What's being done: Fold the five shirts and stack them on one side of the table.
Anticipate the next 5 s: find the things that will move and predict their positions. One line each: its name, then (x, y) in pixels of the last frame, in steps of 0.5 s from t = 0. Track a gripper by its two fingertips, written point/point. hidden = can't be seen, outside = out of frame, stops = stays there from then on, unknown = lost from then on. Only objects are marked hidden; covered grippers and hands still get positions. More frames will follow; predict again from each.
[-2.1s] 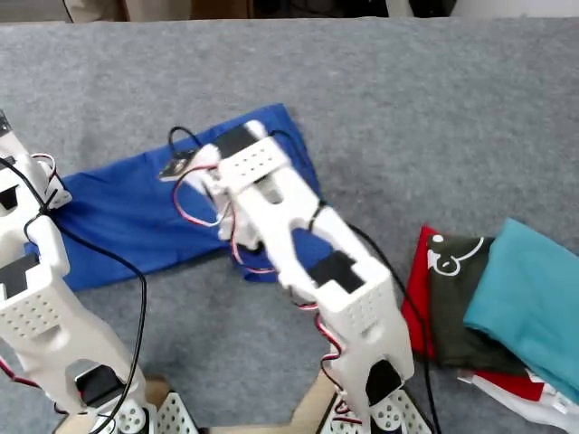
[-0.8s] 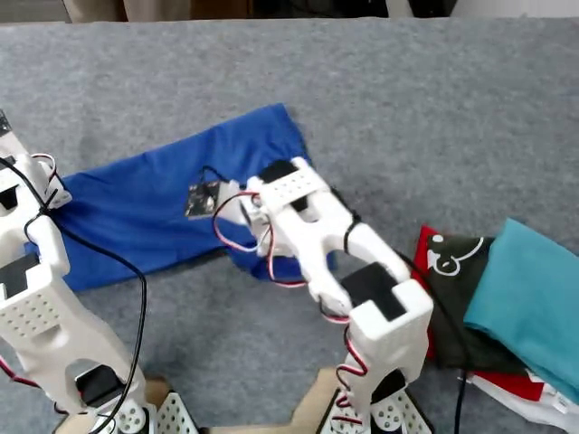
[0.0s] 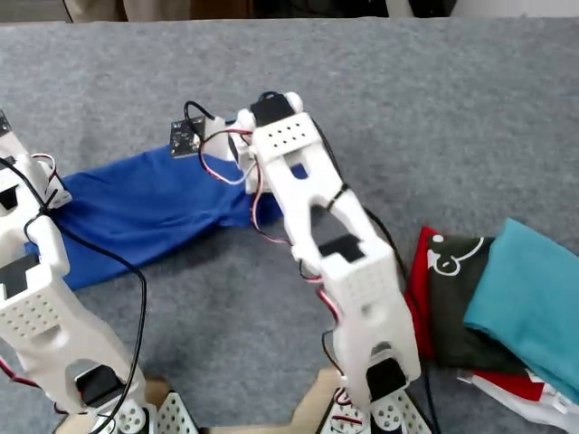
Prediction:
right gripper: (273, 193)/(276, 187) (264, 163)/(266, 156) (260, 152)/(261, 146) (254, 155)/(257, 147) (248, 159)/(253, 149) (242, 162)/(249, 150) (248, 180)/(255, 169) (253, 199)/(261, 188) (246, 190)/(253, 180) (237, 164)/(245, 154) (272, 134)/(281, 124)

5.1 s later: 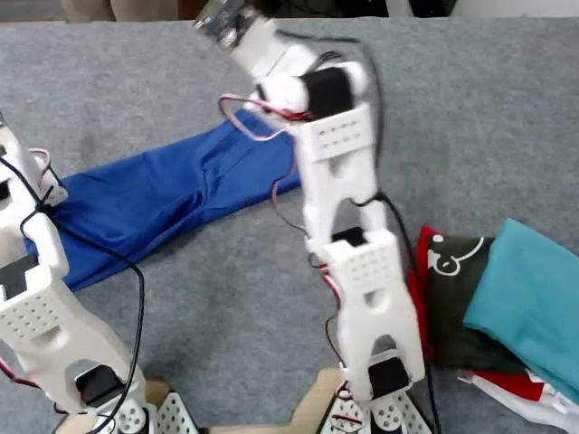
blue shirt: (163, 196) (163, 196) (163, 196) (163, 196) (163, 196) (163, 196) (164, 196) (180, 187) (212, 174) (229, 168) (232, 168)
left gripper: (42, 215)/(49, 212) (2, 250)/(13, 231) (13, 277)/(41, 264) (13, 276)/(40, 261) (18, 268)/(46, 254) (24, 261)/(50, 250) (40, 250)/(53, 244) (80, 205)/(86, 202) (164, 161)/(170, 159) (235, 141)/(241, 141) (265, 139)/(278, 138)
right gripper: (279, 128)/(289, 118) (322, 158)/(334, 147) (327, 188)/(338, 177) (330, 201)/(341, 190) (324, 204)/(336, 193) (324, 203)/(336, 193) (331, 200)/(343, 189) (348, 183)/(362, 174) (368, 147)/(380, 142) (376, 131)/(385, 127) (375, 132)/(385, 129)

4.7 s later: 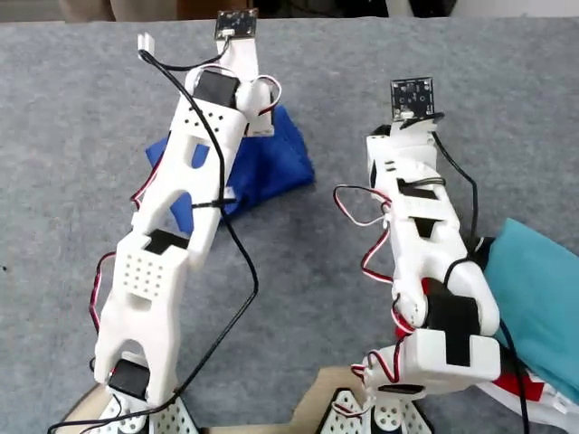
left gripper: (254, 136)/(261, 136) (272, 141)/(289, 140) (246, 135)/(267, 129) (154, 137)/(171, 127) (118, 155)/(135, 145) (119, 155)/(135, 145) (119, 155)/(135, 145) (119, 155)/(135, 145) (119, 155)/(135, 145) (119, 155)/(135, 145) (126, 150)/(149, 137)
right gripper: (375, 132)/(385, 128) (375, 133)/(385, 129) (369, 135)/(379, 130) (318, 142)/(328, 135) (255, 157)/(265, 148) (264, 165)/(274, 157) (299, 181)/(309, 173) (329, 204)/(339, 197) (318, 189)/(328, 182) (315, 190)/(325, 183) (314, 164)/(331, 155)

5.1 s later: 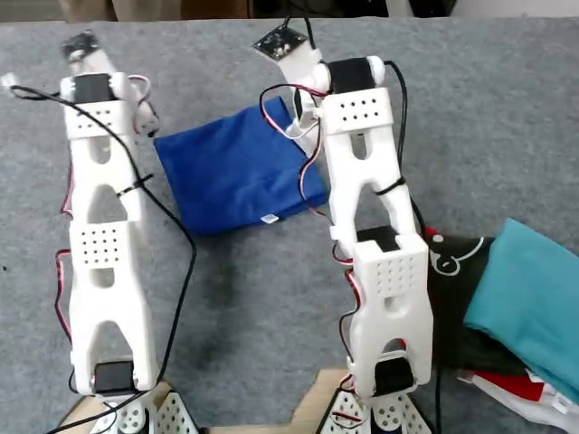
blue shirt: (242, 169) (242, 169) (242, 169) (242, 169) (242, 169) (239, 171) (233, 171) (238, 155) (321, 165) (442, 196) (519, 234)
left gripper: (128, 149)/(152, 136) (142, 148)/(170, 138) (138, 166)/(175, 153) (151, 177)/(182, 165) (154, 179)/(183, 165) (159, 178)/(171, 172) (161, 180)/(168, 176) (171, 162)/(178, 158) (251, 166)/(257, 163) (373, 194)/(380, 194) (460, 229)/(469, 230)
right gripper: (314, 157)/(333, 147) (311, 179)/(361, 158) (284, 166)/(342, 161) (267, 165)/(324, 166) (257, 174)/(312, 174) (256, 175)/(309, 175) (255, 172)/(278, 172) (265, 146)/(275, 147) (354, 166)/(361, 168) (484, 221)/(490, 224) (562, 253)/(567, 258)

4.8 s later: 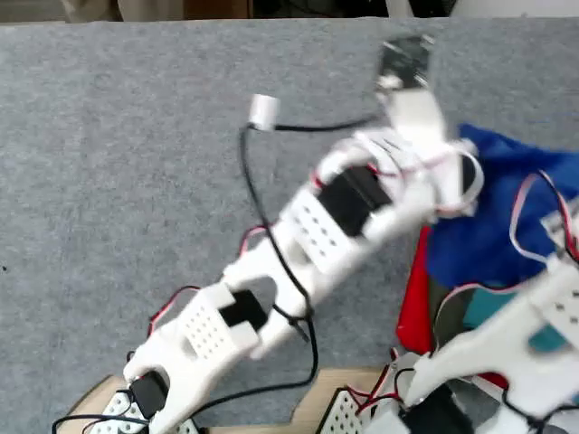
blue shirt: (514, 215) (527, 262) (519, 290) (516, 296) stops
left gripper: (446, 212)/(453, 212) (481, 255)/(492, 257) (485, 245)/(517, 243) (332, 152)/(364, 146) (178, 138)/(210, 128) (116, 240)/(143, 232) (119, 300)/(143, 292) (119, 313)/(142, 305) stops
right gripper: (562, 253)/(567, 258) outside (570, 299)/(577, 307) (466, 218)/(478, 213) (380, 209)/(392, 203) (350, 239)/(362, 233) (336, 268)/(347, 262) (333, 291)/(343, 285) (332, 299)/(343, 293) stops

